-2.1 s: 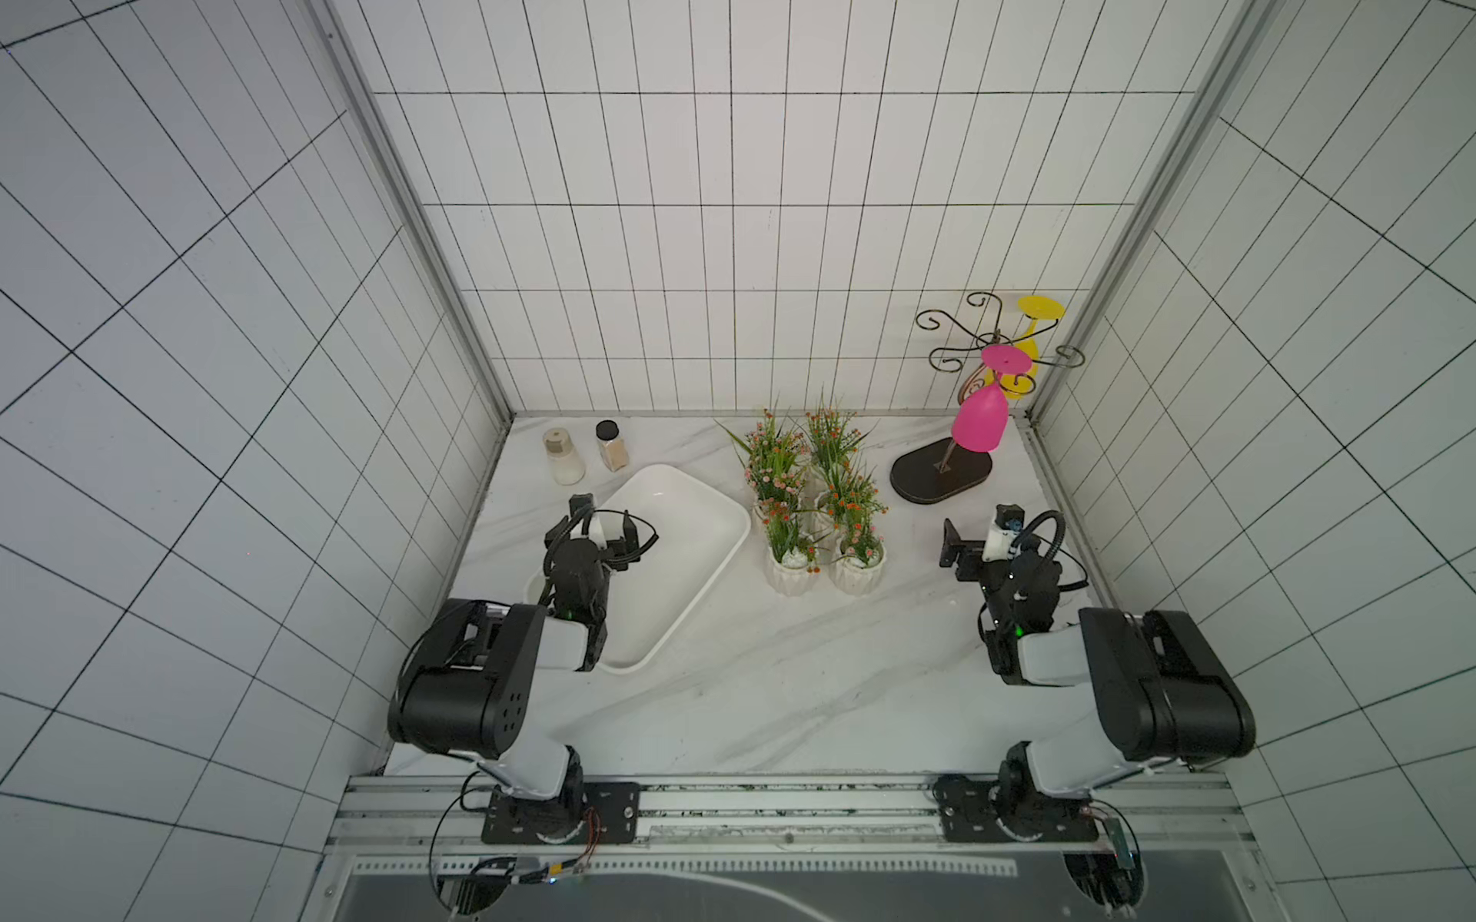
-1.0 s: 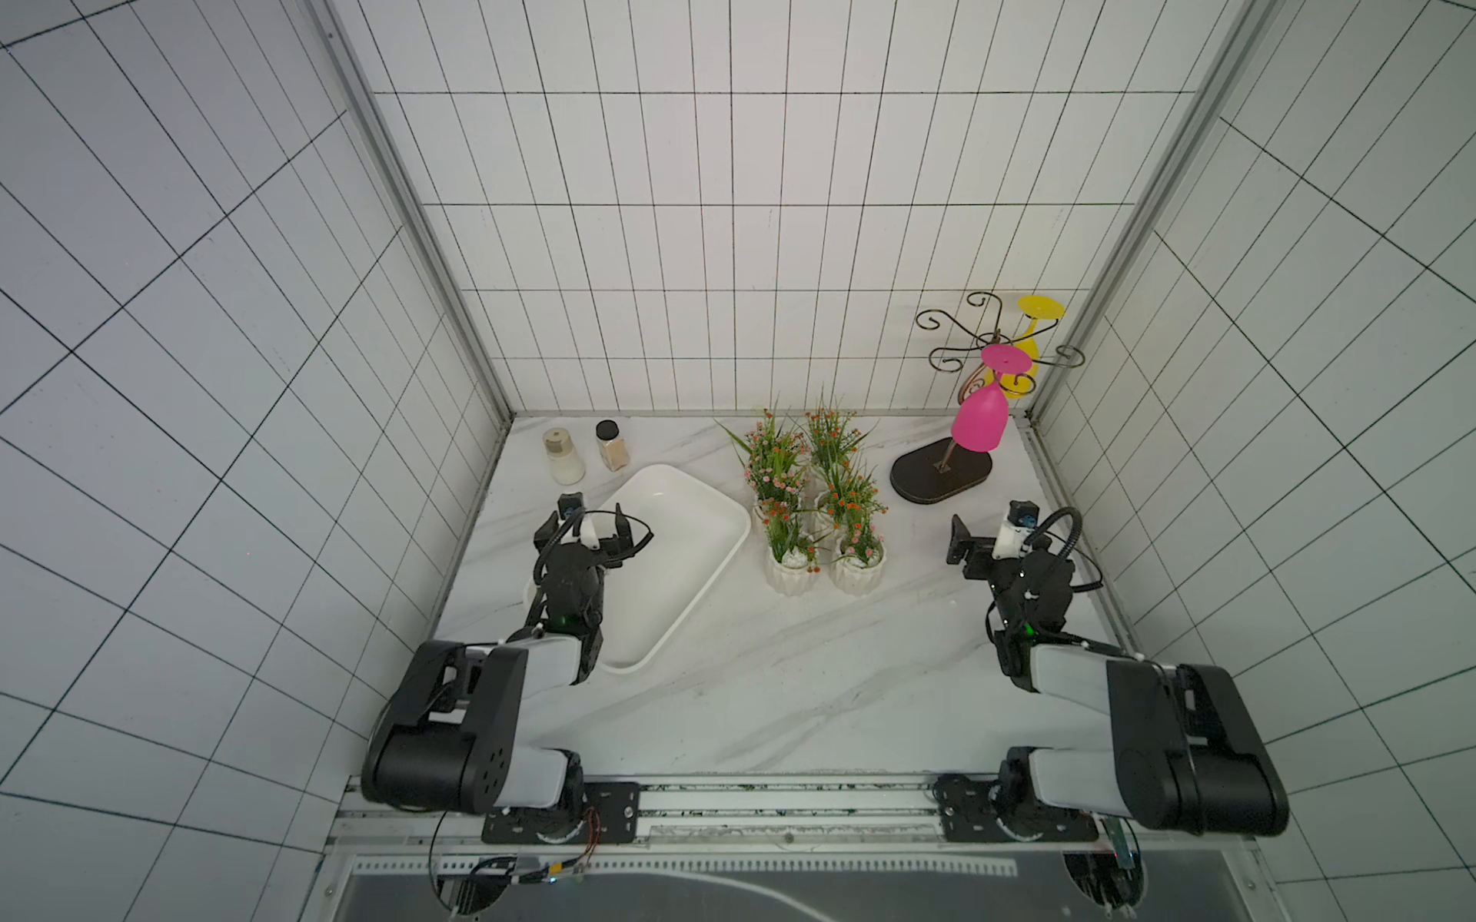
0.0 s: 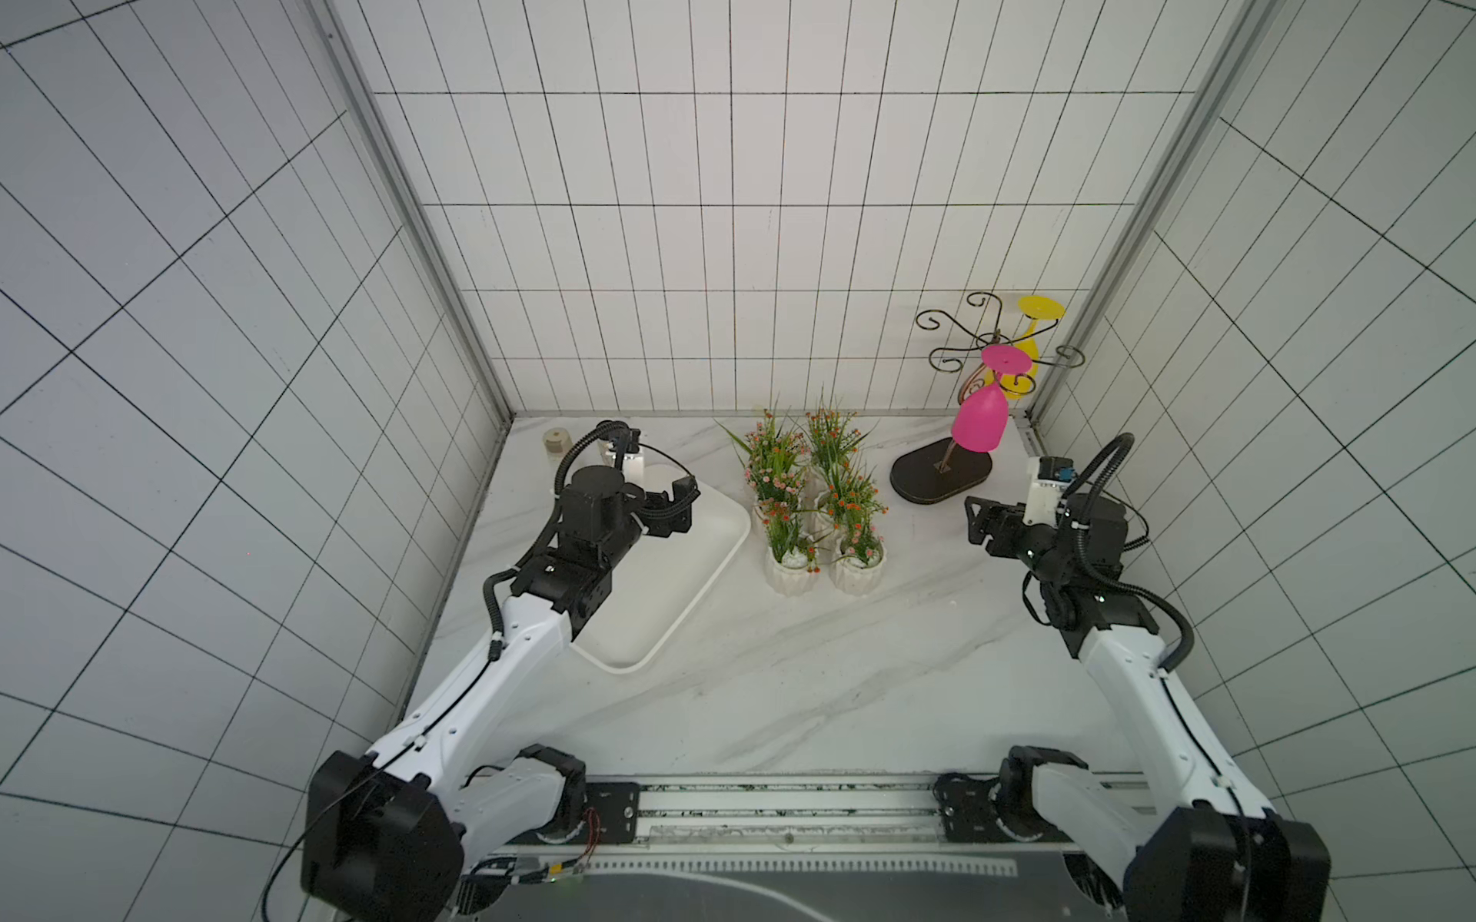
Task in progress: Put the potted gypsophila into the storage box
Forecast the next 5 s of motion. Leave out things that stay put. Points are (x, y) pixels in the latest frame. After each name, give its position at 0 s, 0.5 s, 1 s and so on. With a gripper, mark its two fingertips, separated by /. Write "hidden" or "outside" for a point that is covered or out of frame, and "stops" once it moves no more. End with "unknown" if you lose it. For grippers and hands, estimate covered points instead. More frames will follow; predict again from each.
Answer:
white rectangular storage tray: (641, 560) (641, 560) (641, 560) (641, 560) (641, 560) (648, 555) (661, 542) (673, 536) stops
robot's left gripper: (634, 474)/(691, 480) (671, 489)/(721, 500) (688, 528)/(725, 531) (702, 563)/(728, 567) (712, 572)/(725, 574) (725, 552)/(731, 553) (736, 525)/(740, 524) (742, 497)/(745, 496) (723, 508)/(744, 496) (679, 518)/(704, 511) (685, 522)/(711, 521)
robot's right gripper: (968, 500)/(1016, 508) (940, 507)/(980, 500) (902, 547)/(941, 525) (903, 547)/(944, 525) (903, 547)/(945, 525) (905, 547)/(948, 526) (903, 553)/(945, 533) (904, 555)/(946, 535) (904, 556)/(947, 535) (889, 584)/(924, 553) (878, 600)/(912, 559)

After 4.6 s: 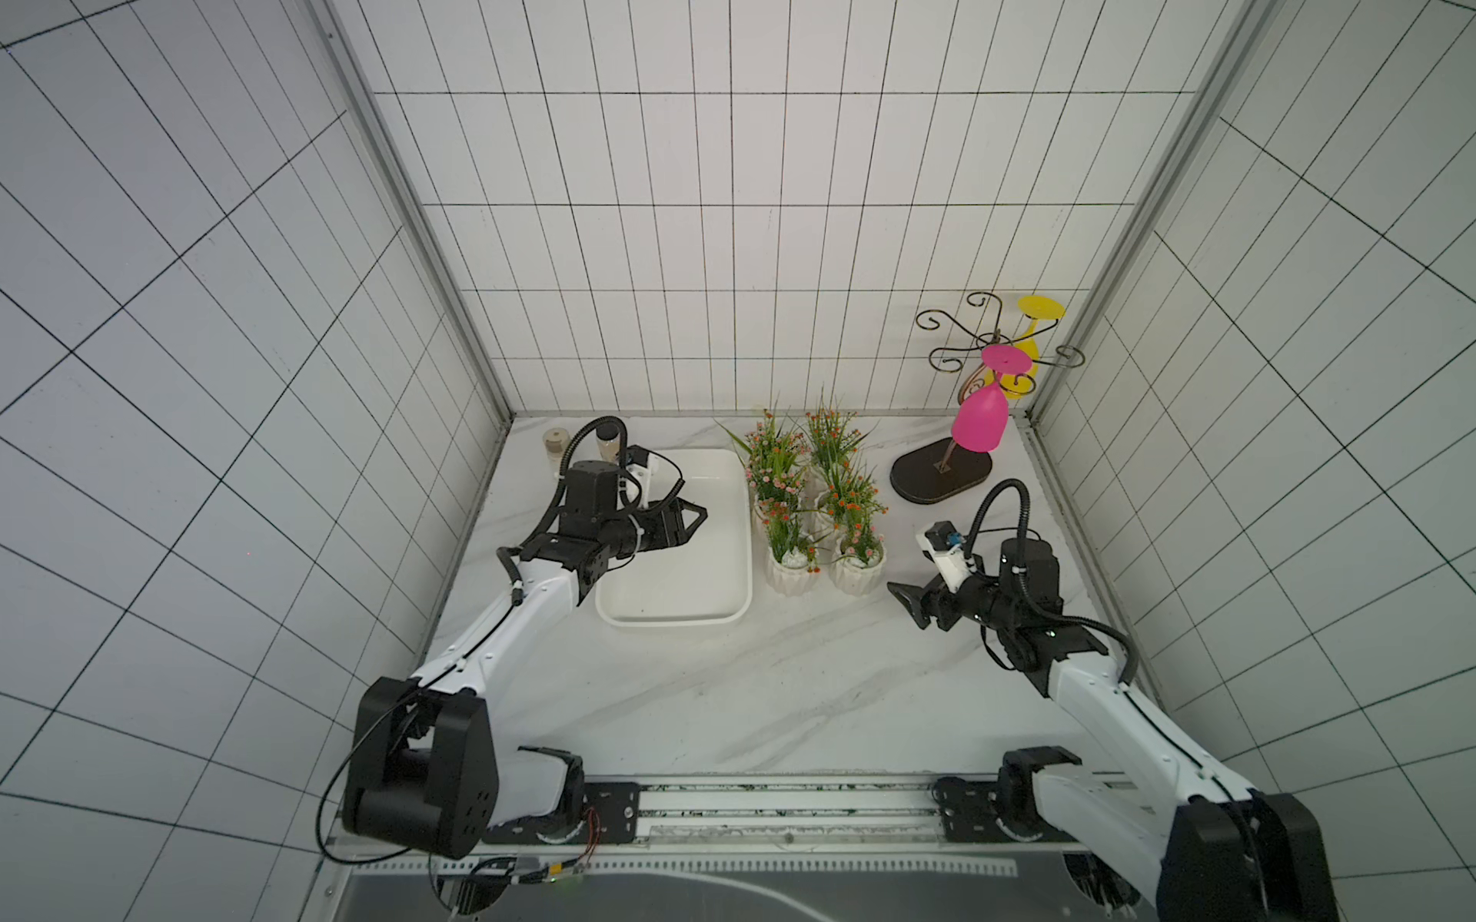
orange gypsophila in white pot: (856, 544) (855, 543) (854, 542) (851, 542) (851, 542) (851, 542) (851, 542) (851, 542) (856, 527) (870, 521) (877, 514)
robot's left gripper: (680, 518)/(705, 514) (686, 521)/(712, 521) (683, 519)/(708, 518) (681, 521)/(707, 519) (680, 520)/(705, 518) (679, 520)/(704, 518) (675, 519)/(700, 516) (671, 518)/(697, 515) (665, 515)/(691, 512) (658, 513)/(685, 510) (646, 509)/(673, 504)
robot's right gripper: (887, 586)/(921, 554) (876, 598)/(909, 557) (865, 607)/(892, 563) (855, 591)/(881, 547) (852, 576)/(878, 532) (849, 570)/(874, 527) (843, 575)/(862, 531) (843, 573)/(859, 535) (844, 546)/(863, 508) (864, 533)/(890, 493) (868, 536)/(894, 501)

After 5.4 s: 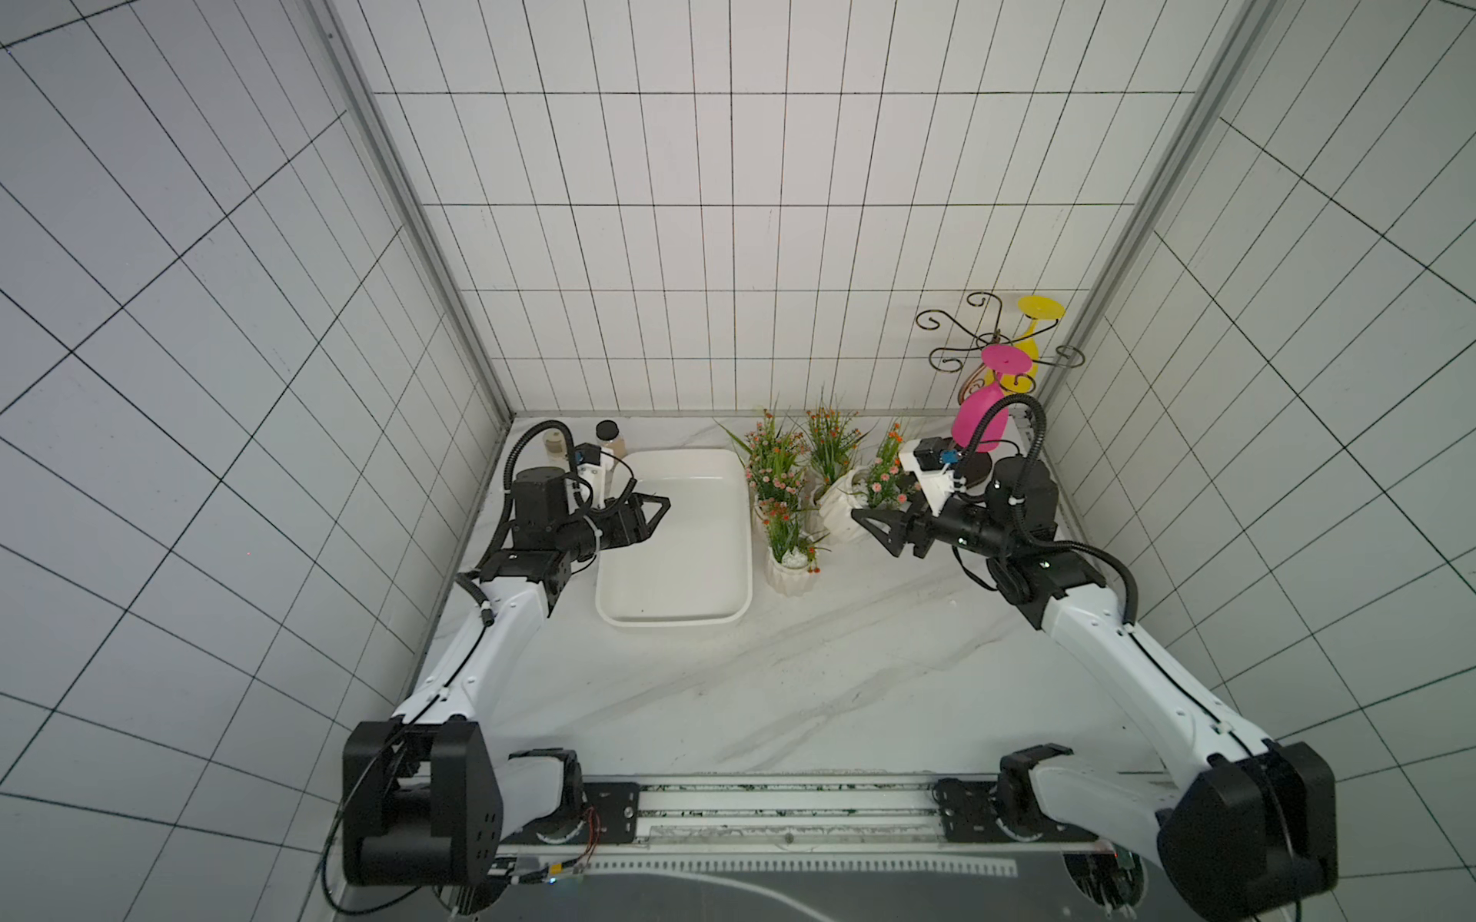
orange gypsophila in white pot: (860, 496) (816, 491) (765, 469) (725, 459) (703, 467) (682, 474) (669, 481) (662, 487) (655, 491) stops
robot's left gripper: (641, 508)/(668, 503) (618, 511)/(646, 502) (577, 521)/(602, 508) (583, 529)/(604, 518) (592, 529)/(607, 519) stops
robot's right gripper: (852, 511)/(878, 477) (804, 510)/(826, 474) (746, 485)/(770, 450) (698, 470)/(724, 435) (669, 482)/(696, 451) (662, 491)/(688, 460) (654, 497)/(679, 467) (645, 492)/(670, 462) (641, 499)/(666, 470) (637, 504)/(665, 469) (642, 490)/(671, 446)

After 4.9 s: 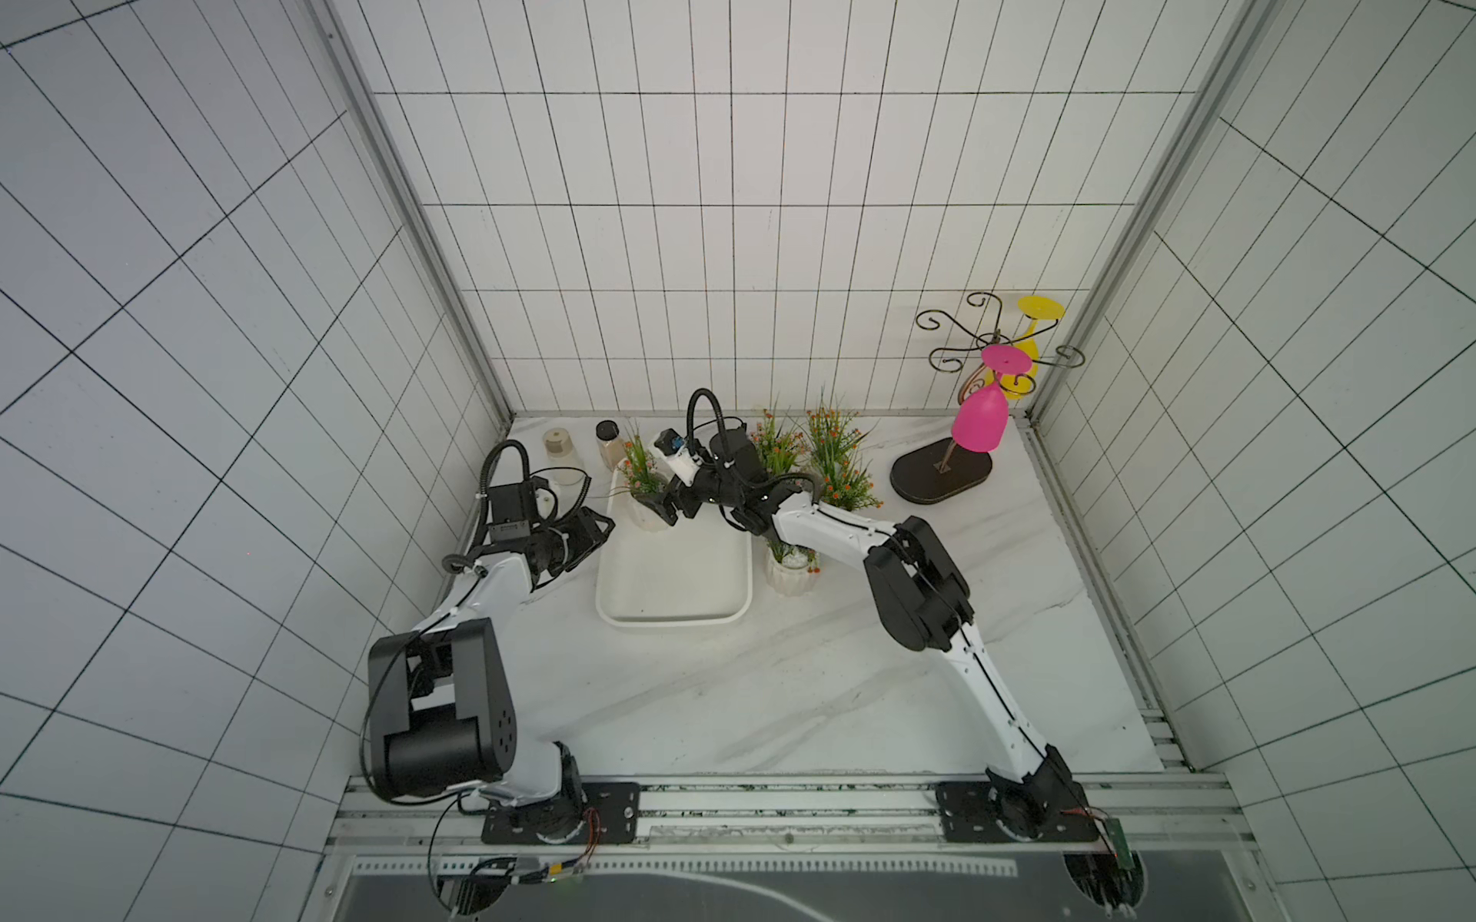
robot's left gripper: (594, 539)/(613, 524) (594, 533)/(614, 518) (601, 529)/(621, 515) (609, 526)/(629, 513) (611, 526)/(632, 514) (614, 526)/(635, 514) (615, 526)/(636, 514) (615, 526)/(636, 514) (634, 524)/(655, 514) stops
robot's right gripper: (638, 496)/(665, 454) (668, 485)/(700, 435) (710, 483)/(742, 436) (791, 499)/(825, 459) (871, 508)/(914, 479) (902, 538)/(949, 519) (884, 569)/(924, 545) (844, 598)/(870, 552) (828, 606)/(846, 557) (816, 601)/(829, 552) (795, 587)/(809, 540)

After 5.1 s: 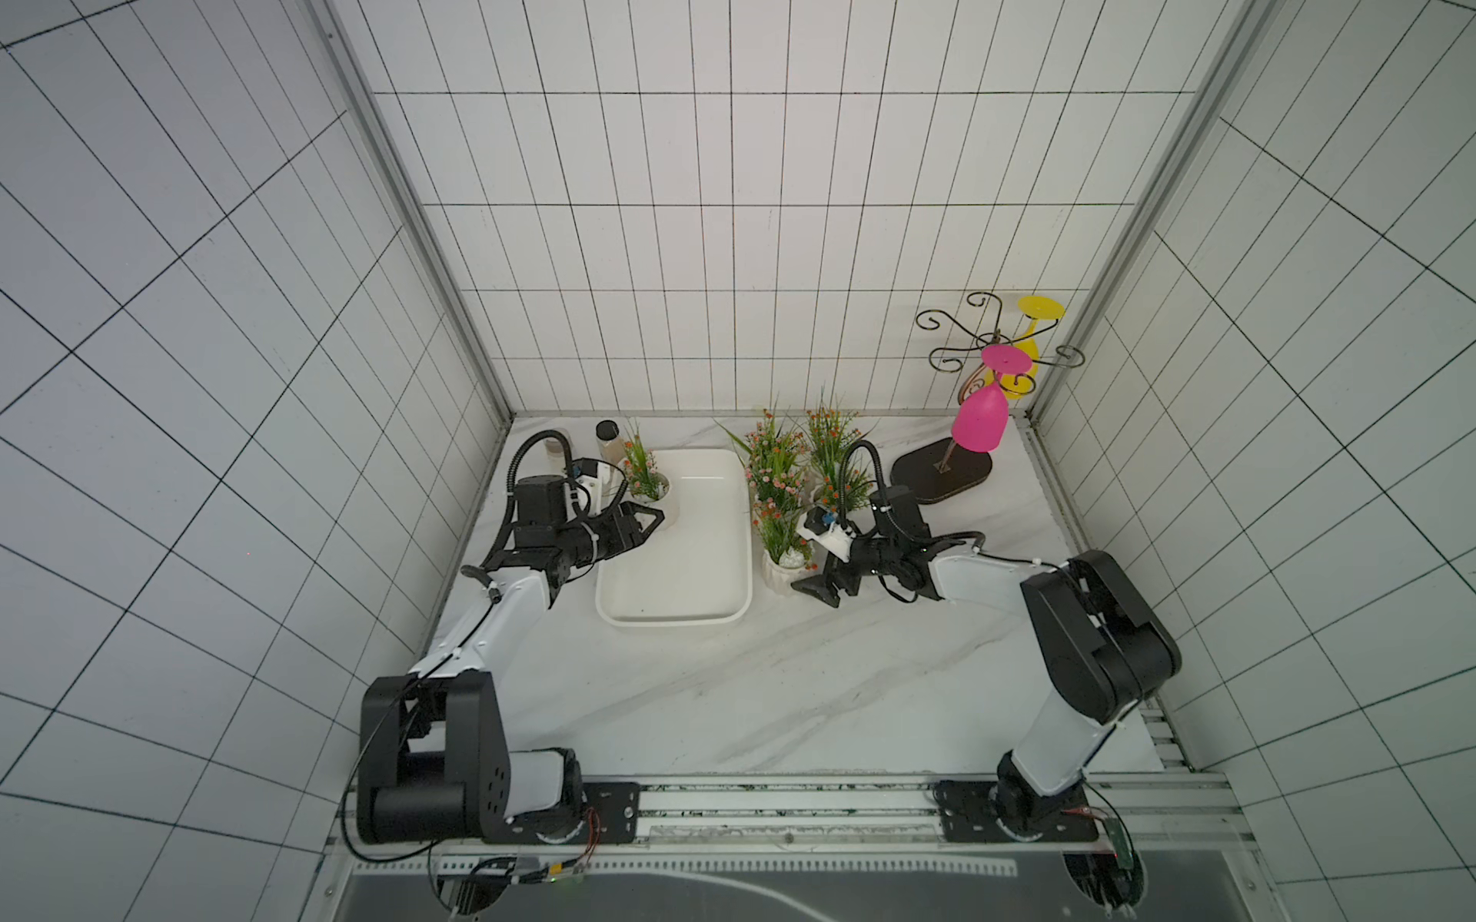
red gypsophila in white pot: (786, 551) (784, 549) (784, 546) (784, 546) (789, 532) (793, 518) (791, 514) (767, 516) (733, 512) (717, 486) (703, 475)
robot's right gripper: (792, 586)/(806, 538) (779, 579)/(795, 532) (774, 571)/(791, 529) (774, 571)/(790, 531) (775, 565)/(791, 527) (780, 537)/(800, 495) (785, 535)/(805, 493) (760, 549)/(777, 506) (725, 532)/(742, 490) (707, 504)/(727, 467) (694, 492)/(717, 457)

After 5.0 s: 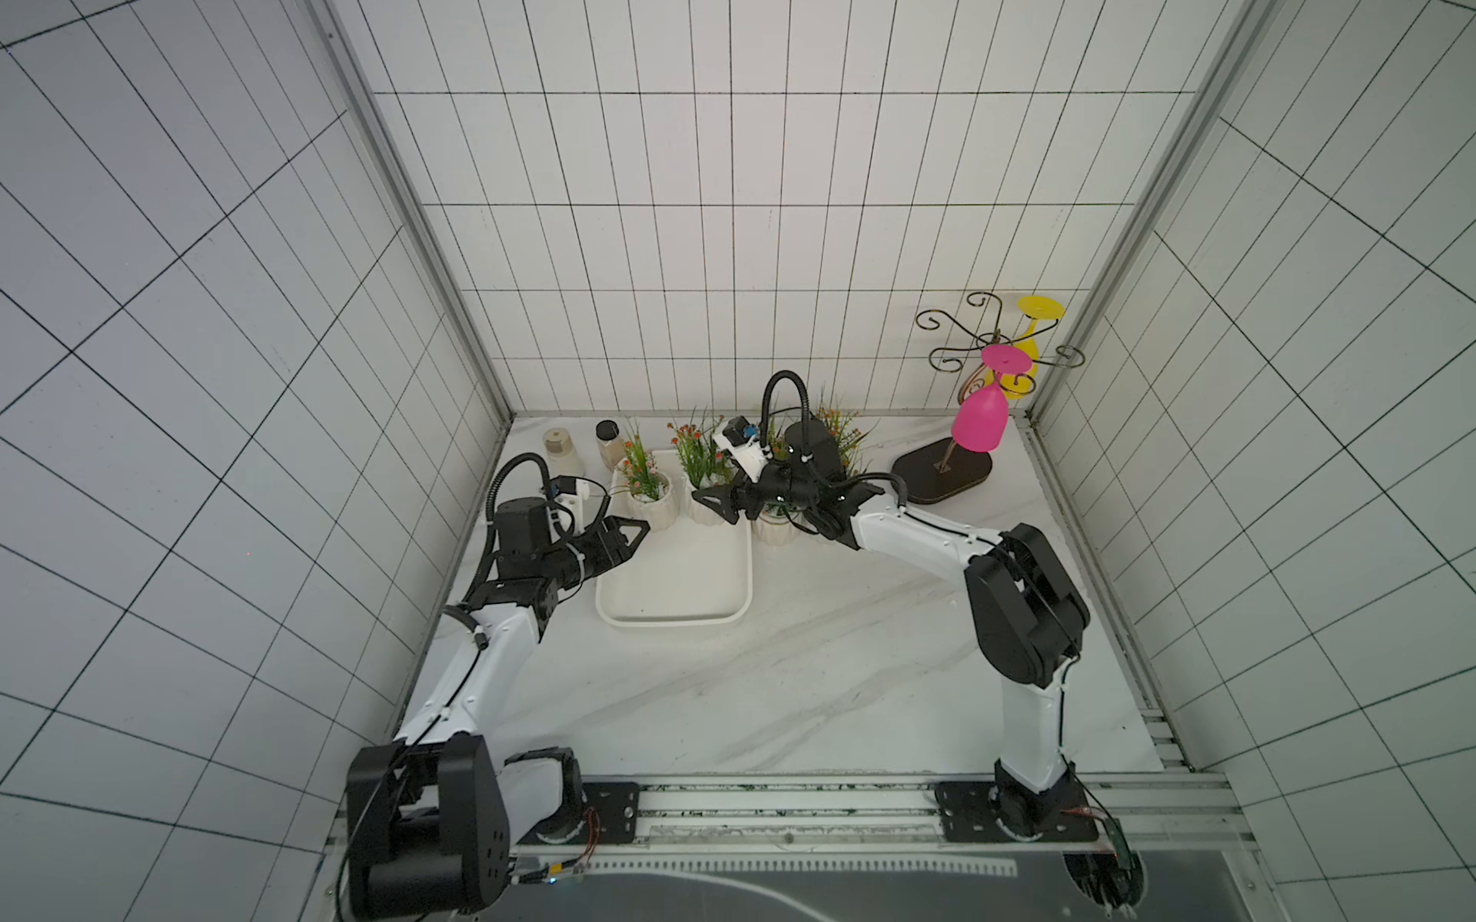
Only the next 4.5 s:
robot's left gripper: (627, 537)/(647, 526) (621, 535)/(641, 524) (617, 536)/(637, 525) (618, 538)/(638, 526) (618, 538)/(638, 526) (618, 539)/(638, 527) (617, 539)/(637, 527) (618, 538)/(639, 527) (693, 552)/(729, 558) (724, 548)/(778, 565)
robot's right gripper: (694, 492)/(717, 457) (685, 478)/(712, 446) (682, 473)/(710, 444) (681, 476)/(711, 448) (682, 479)/(713, 452) (683, 486)/(713, 460) (678, 478)/(716, 447) (725, 454)/(770, 420) (872, 465)/(926, 458) (904, 507)/(951, 513)

